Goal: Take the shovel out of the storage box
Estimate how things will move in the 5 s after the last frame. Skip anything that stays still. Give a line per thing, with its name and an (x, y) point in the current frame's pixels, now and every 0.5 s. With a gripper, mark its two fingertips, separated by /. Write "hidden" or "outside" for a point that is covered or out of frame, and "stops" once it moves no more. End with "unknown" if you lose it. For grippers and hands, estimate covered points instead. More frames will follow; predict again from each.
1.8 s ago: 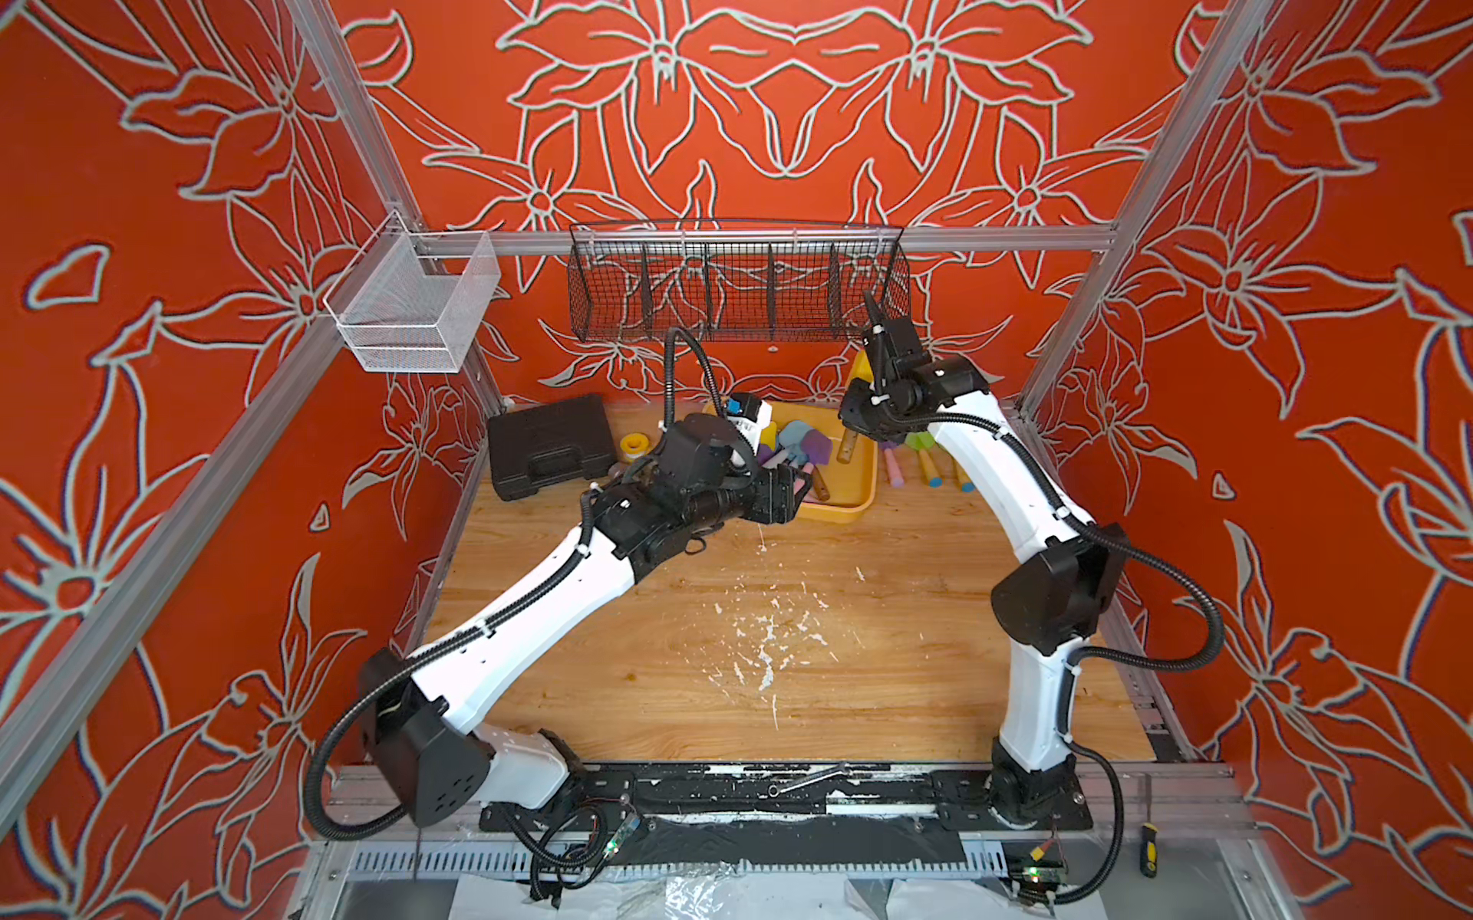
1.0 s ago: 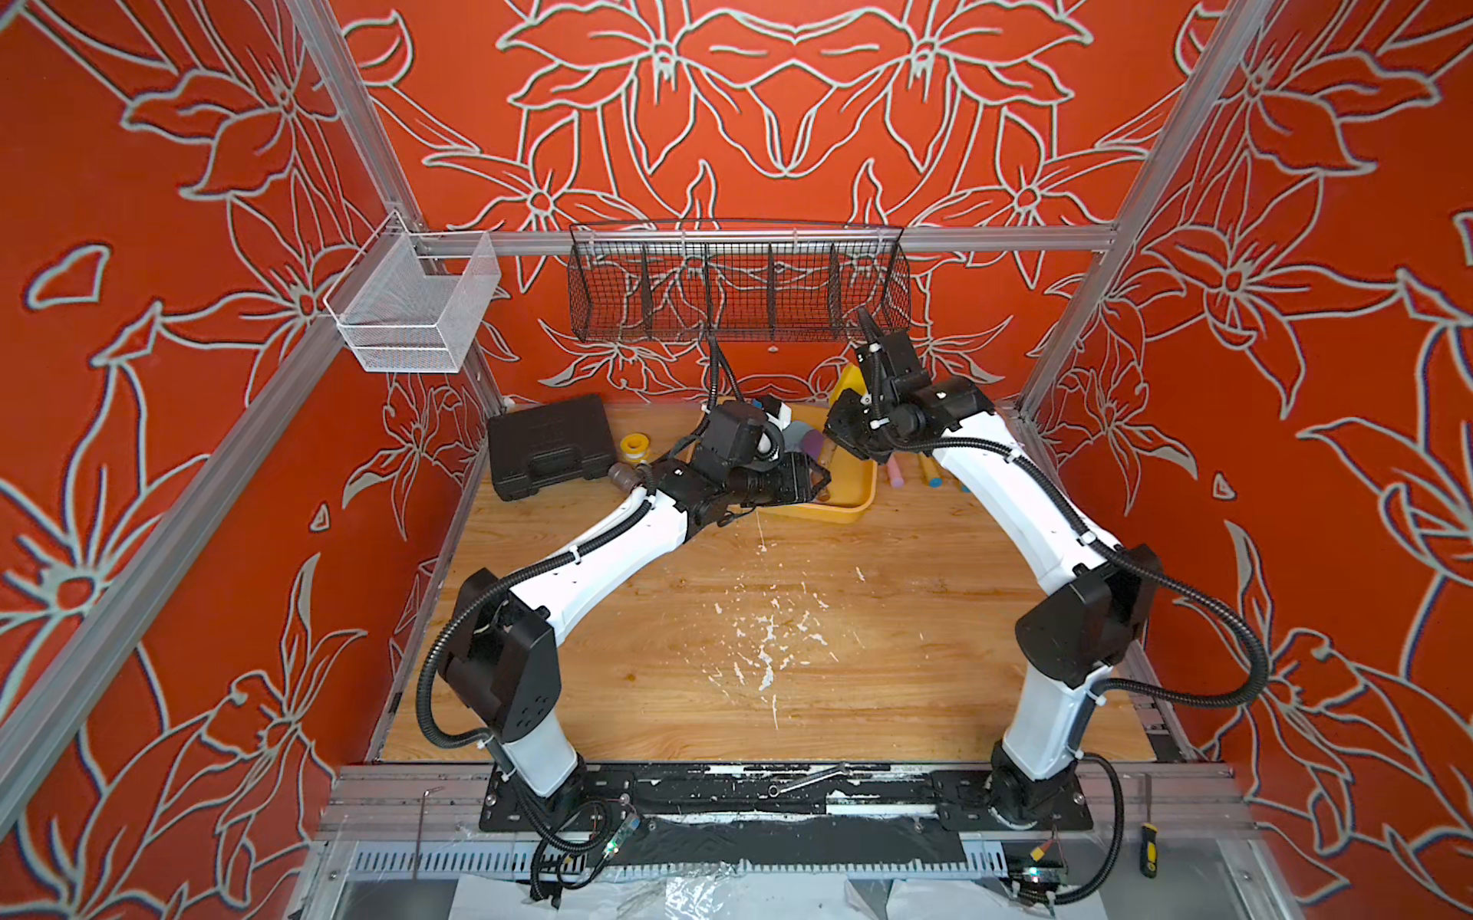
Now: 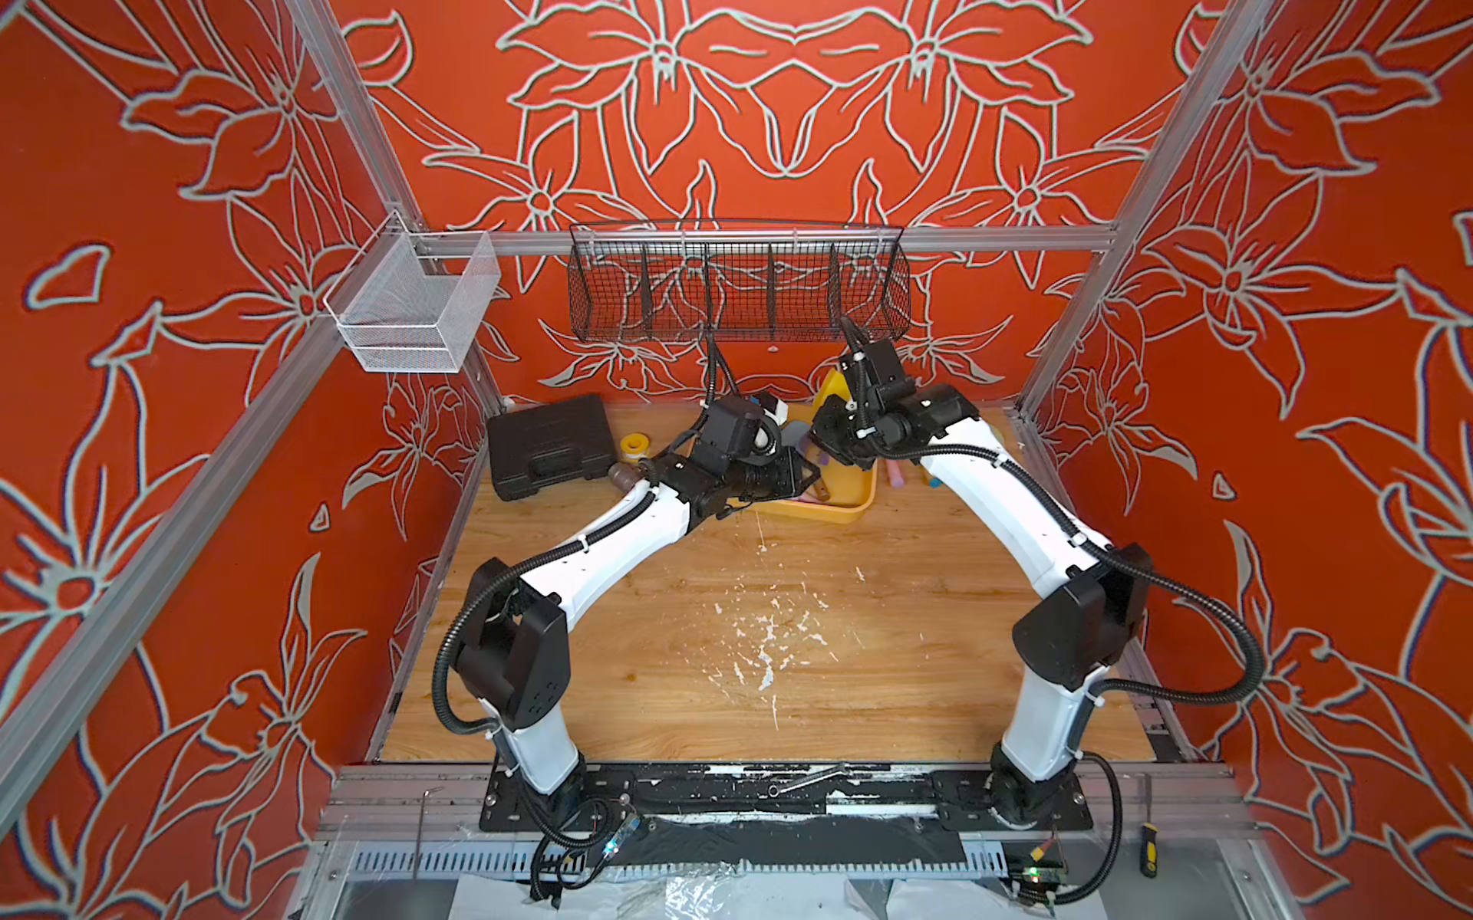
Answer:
yellow shovel with wooden handle: (824, 421) (822, 423) (822, 426) (824, 428) (826, 430) (828, 434) (826, 444) (816, 454) (802, 464) (677, 491) (562, 538)
left gripper: (819, 467)/(815, 485) (817, 469)/(813, 485) (813, 467)/(813, 483) (813, 467)/(813, 483) (815, 465)/(815, 481) (831, 455)/(827, 473) (829, 463)/(821, 480) (814, 477)/(804, 493) (800, 487)/(791, 501) (680, 516)/(670, 528) (568, 568)/(555, 573)
right gripper: (815, 430)/(826, 437) (810, 432)/(822, 439) (817, 423)/(826, 432) (833, 420)/(842, 431) (841, 419)/(850, 430) (839, 426)/(848, 438) (838, 434)/(851, 451) (832, 435)/(851, 456) (822, 431)/(846, 457) (838, 431)/(862, 460) (872, 446)/(888, 472)

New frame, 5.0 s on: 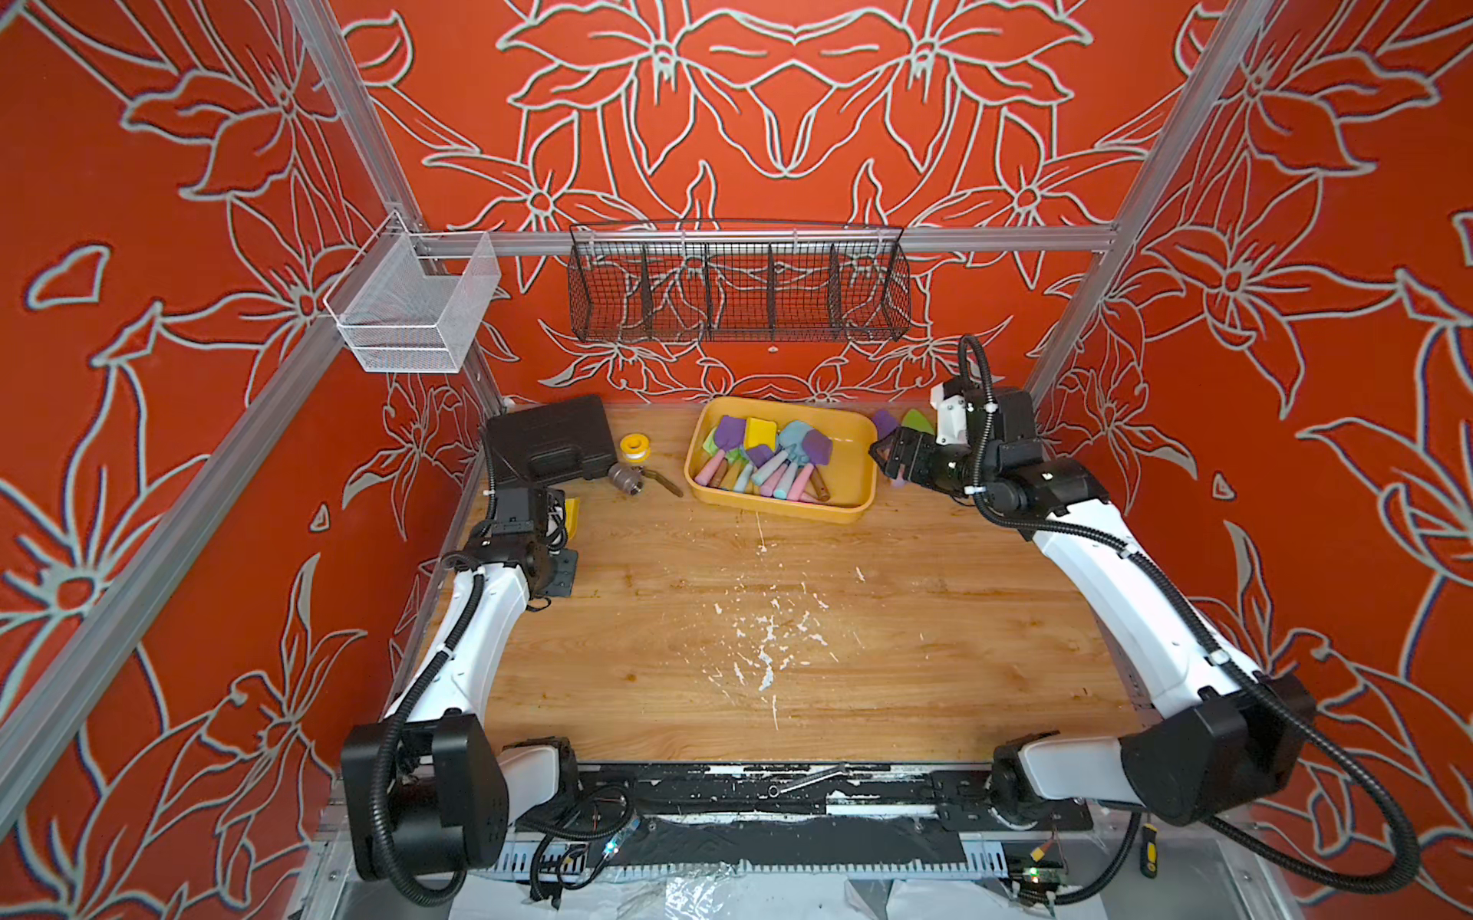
yellow shovel with wooden handle: (562, 538) hidden hidden hidden (525, 570) (525, 570) (525, 570) hidden hidden hidden hidden
purple shovel with pink handle: (808, 465) (808, 465) (808, 465) (808, 465) (808, 465) (808, 465) (808, 465) (808, 465) (809, 447) (811, 418) (814, 389)
left gripper: (568, 568)/(555, 573) (562, 591)/(545, 598) (554, 587)/(538, 594) (550, 588)/(533, 595) (548, 581)/(522, 588) (649, 523)/(632, 550) (720, 502)/(708, 537) (741, 499)/(728, 539) (754, 488)/(740, 527) (778, 468)/(764, 504) (803, 449)/(789, 481)
right gripper: (872, 446)/(888, 472) (858, 453)/(881, 476) (853, 449)/(876, 470) (853, 449)/(876, 469) (852, 447)/(879, 467) (824, 441)/(846, 465) (806, 453)/(827, 472) (801, 459)/(817, 471) (803, 443)/(816, 453) (807, 418)/(818, 430) (811, 394)/(821, 407)

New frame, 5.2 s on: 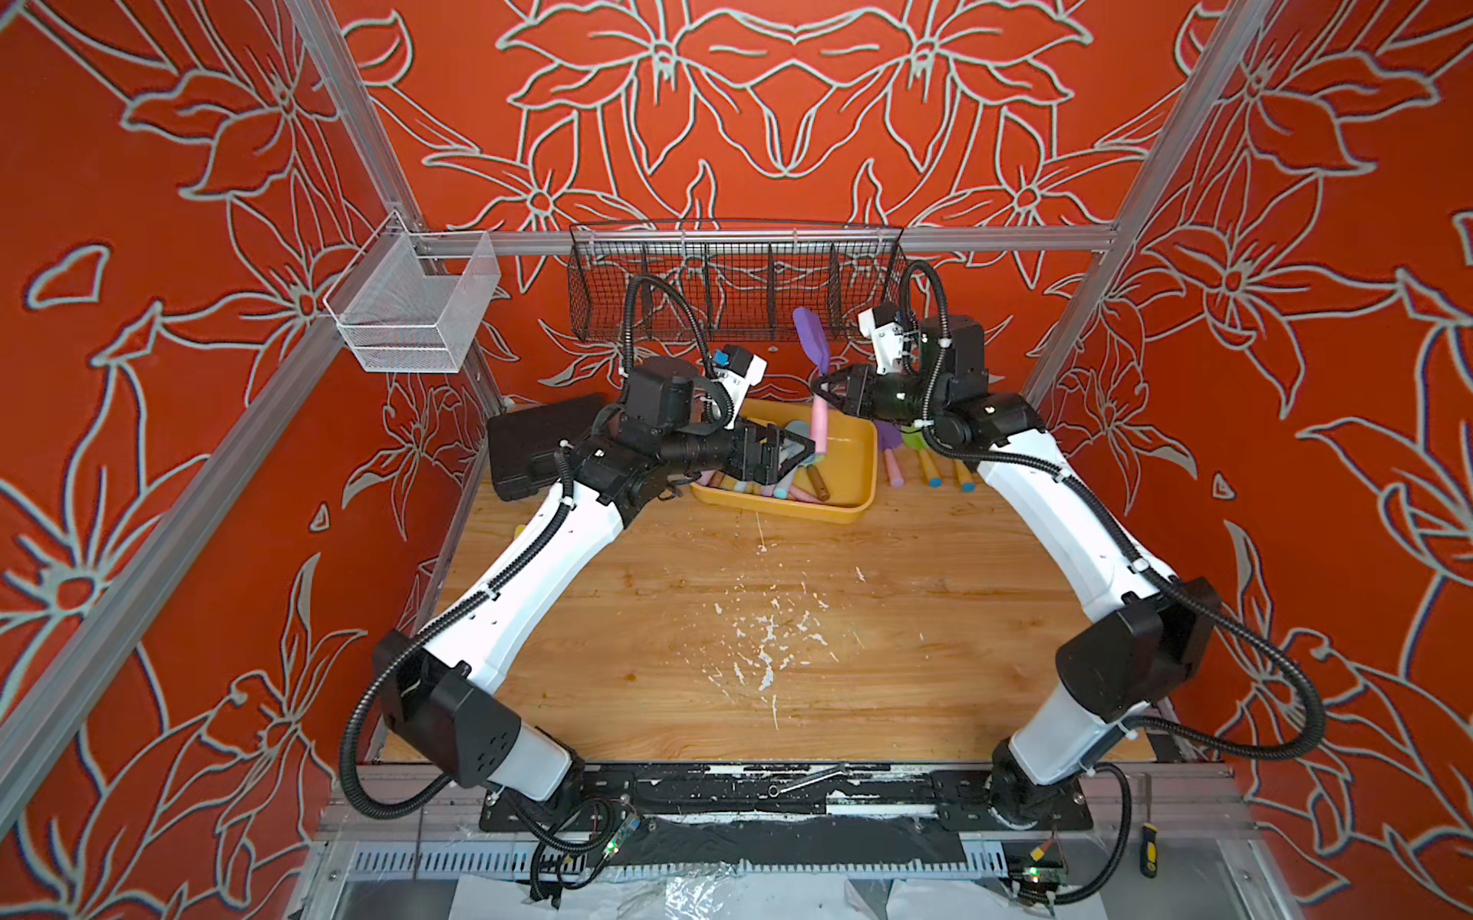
purple shovel with pink handle: (815, 377) (802, 375) (790, 372) (747, 400) (659, 474) (571, 547) (571, 552) (555, 575) (554, 581) stops
left gripper: (813, 442)/(799, 472) (807, 440)/(797, 464) (802, 438)/(795, 457) (762, 462)/(755, 476) (670, 526)/(658, 534) (578, 589)/(562, 591) (575, 589)/(559, 591) (566, 596)/(548, 598) (566, 592)/(540, 594) (566, 587)/(533, 590) (614, 535)/(588, 552)
right gripper: (813, 384)/(822, 398) (801, 386)/(811, 403) (789, 388)/(800, 409) (789, 394)/(804, 420) (807, 406)/(828, 441) (824, 419)/(852, 462) (831, 416)/(858, 460) (831, 416)/(858, 460) (830, 417)/(858, 460) (829, 418)/(858, 460) (816, 430)/(842, 462)

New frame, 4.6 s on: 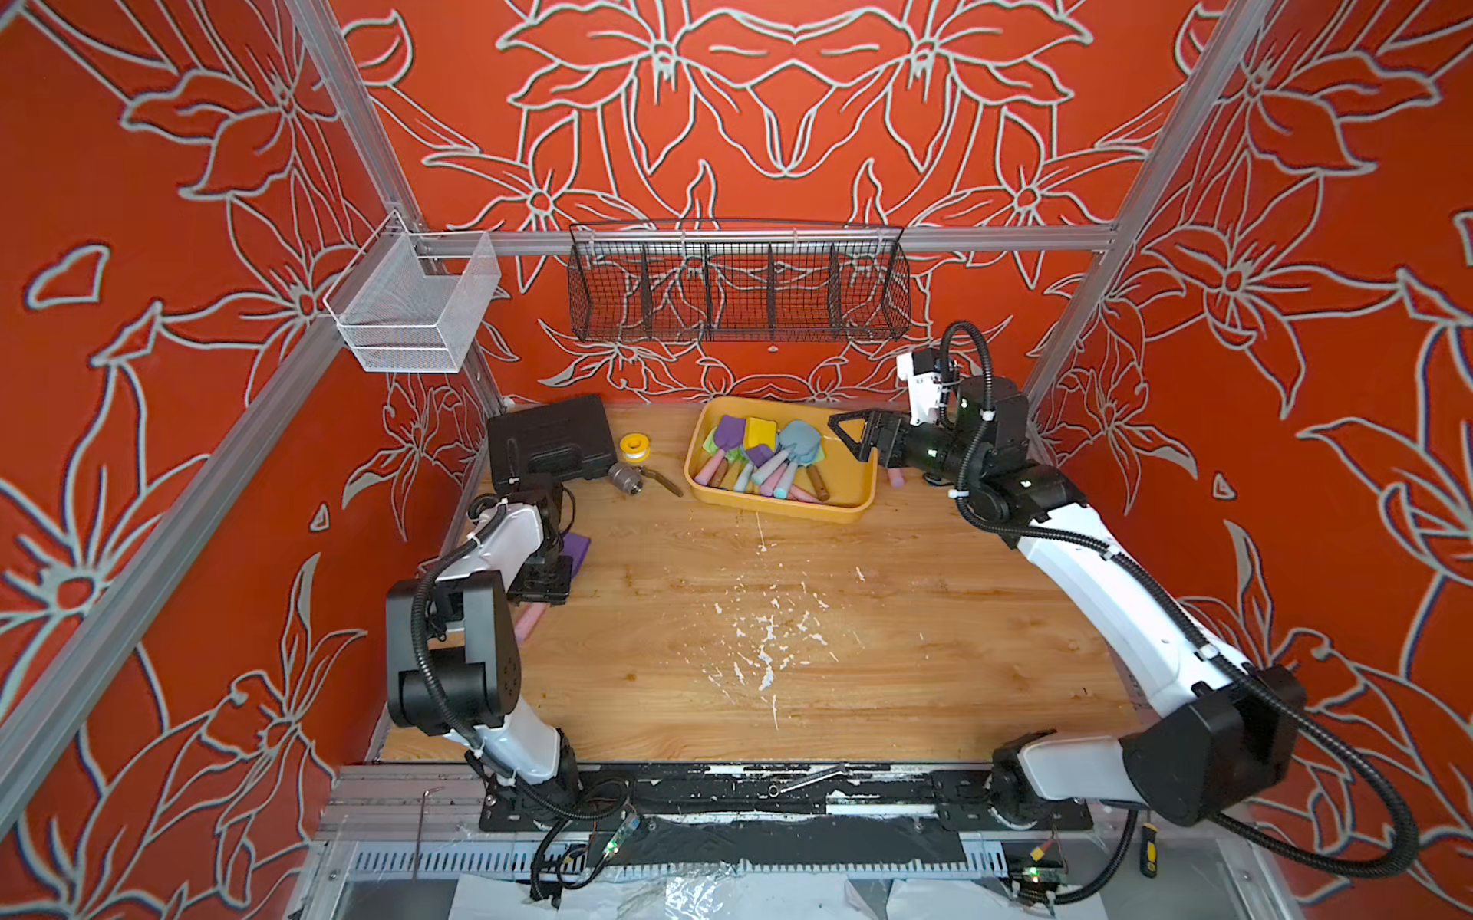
light blue shovel: (792, 455) (792, 455) (792, 455) (797, 451) (806, 444) (815, 437) (819, 451) (832, 448) (844, 445) (834, 427) (827, 425)
left gripper: (566, 586)/(532, 589) (626, 522)/(603, 543) (685, 458)/(674, 497) (717, 438)/(709, 482) (730, 447)/(722, 487) (743, 455)/(734, 492) (771, 442)/(764, 476) (771, 433)/(763, 468) (771, 425)/(762, 459) (812, 454)/(802, 487) (826, 468)/(817, 495)
right gripper: (829, 419)/(858, 460) (813, 433)/(837, 463) (798, 447)/(816, 466) (796, 451)/(812, 463) (803, 447)/(818, 457) (810, 444)/(824, 451) (815, 458)/(831, 462) (827, 456)/(843, 459) (840, 454)/(856, 456) (826, 437)/(840, 443) (818, 440)/(831, 446)

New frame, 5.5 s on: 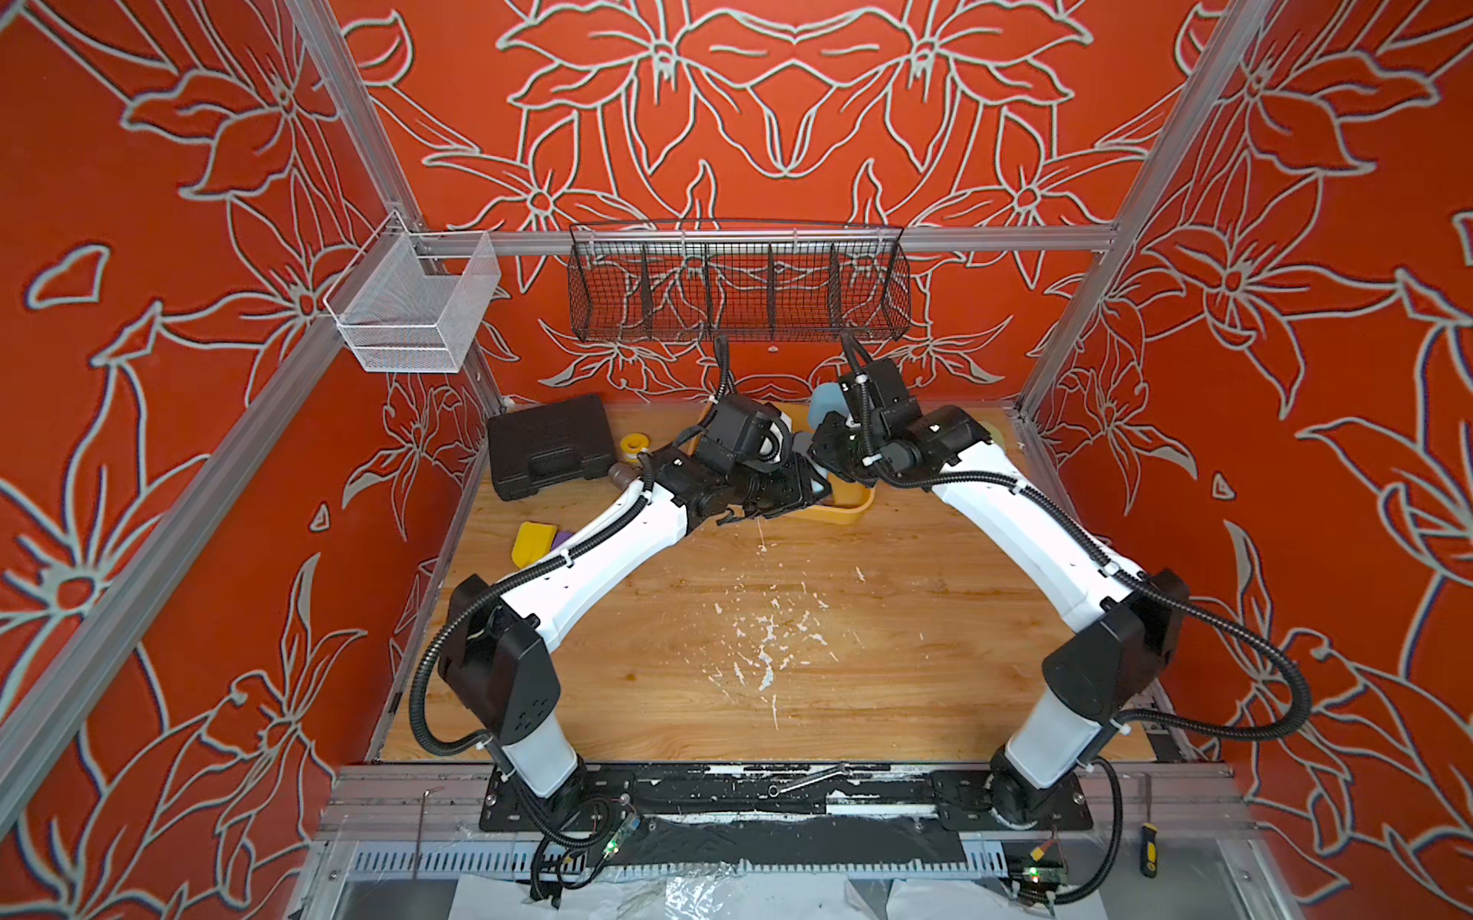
light blue shovel: (822, 428) (791, 439) (658, 492) (634, 527) (613, 554) (605, 557) (606, 569) stops
left gripper: (831, 476)/(822, 495) (798, 489)/(791, 502) (667, 540)/(660, 552) (639, 558)/(630, 571) (616, 573)/(604, 586) (610, 575)/(598, 590) (613, 581)/(591, 604) (630, 576)/(601, 599) (642, 588)/(608, 598) (632, 600)/(600, 606) (621, 609)/(591, 613)
right gripper: (813, 449)/(826, 455) (804, 444)/(822, 458) (799, 419)/(822, 446) (813, 416)/(837, 442) (823, 415)/(849, 440) (818, 421)/(847, 444) (815, 422)/(845, 445) (819, 427)/(849, 448) stops

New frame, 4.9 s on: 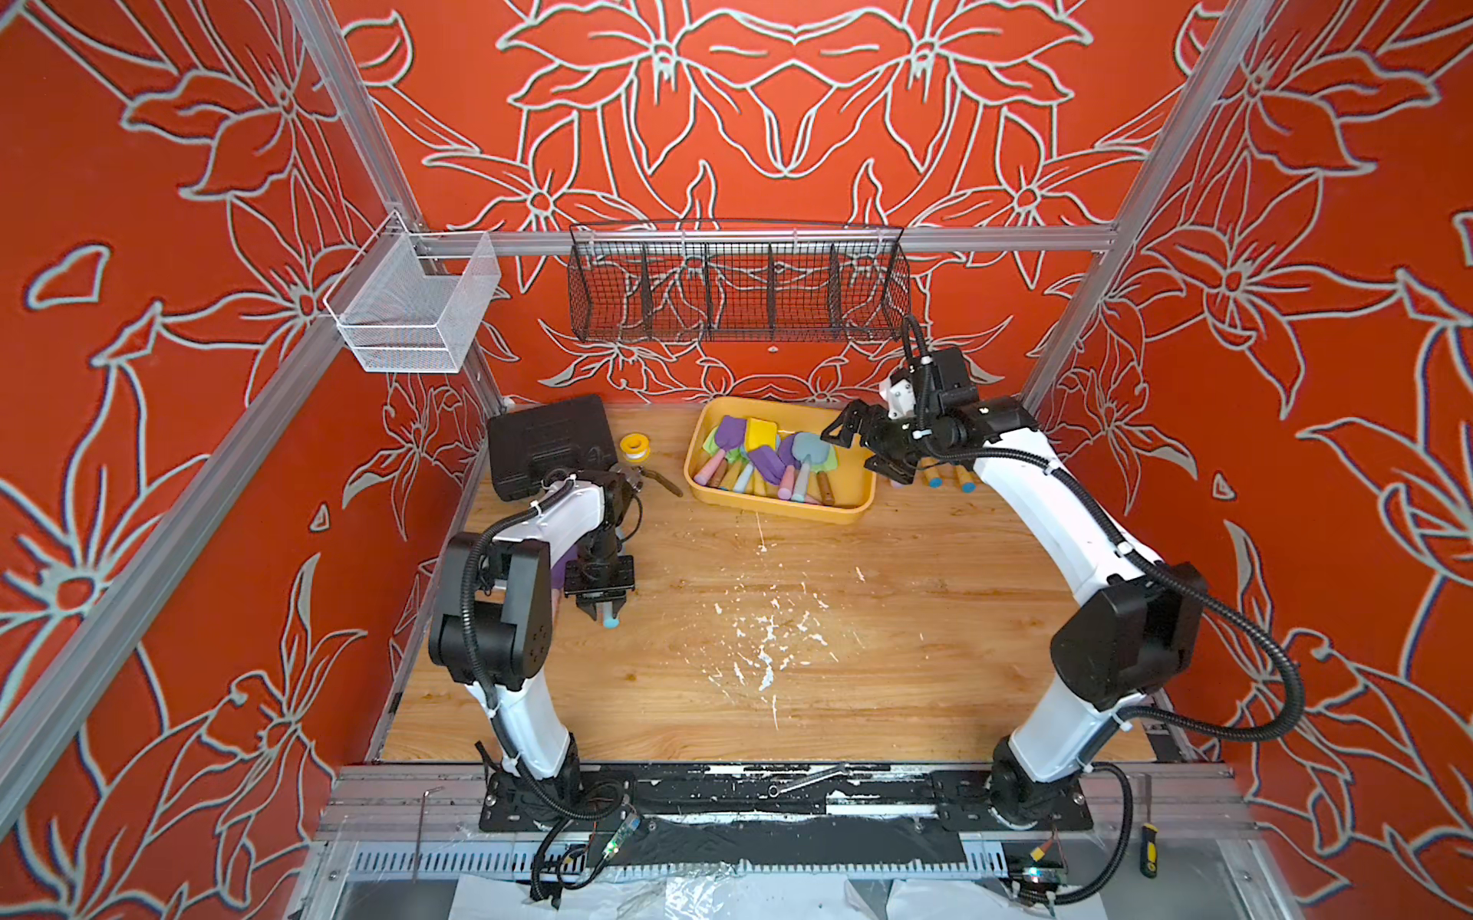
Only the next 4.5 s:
light green shovel with wooden handle: (822, 472) (822, 472) (822, 472) (822, 472) (829, 472) (842, 469) (841, 467) (803, 474) (698, 557) (662, 574)
left gripper: (621, 609)/(592, 614) (619, 605)/(587, 609) (693, 492)/(686, 515) (684, 442)/(677, 481) (677, 437)/(670, 481) (676, 440)/(670, 482) (678, 444)/(674, 484) (677, 449)/(672, 488) (670, 445)/(667, 487) (662, 453)/(657, 493)
right gripper: (822, 432)/(852, 451) (822, 435)/(852, 453) (808, 460)/(833, 472) (813, 478)/(835, 481) (822, 483)/(838, 483) (838, 480)/(853, 480) (836, 482)/(852, 484) (799, 492)/(813, 499) (691, 580)/(706, 585) (653, 596)/(672, 602)

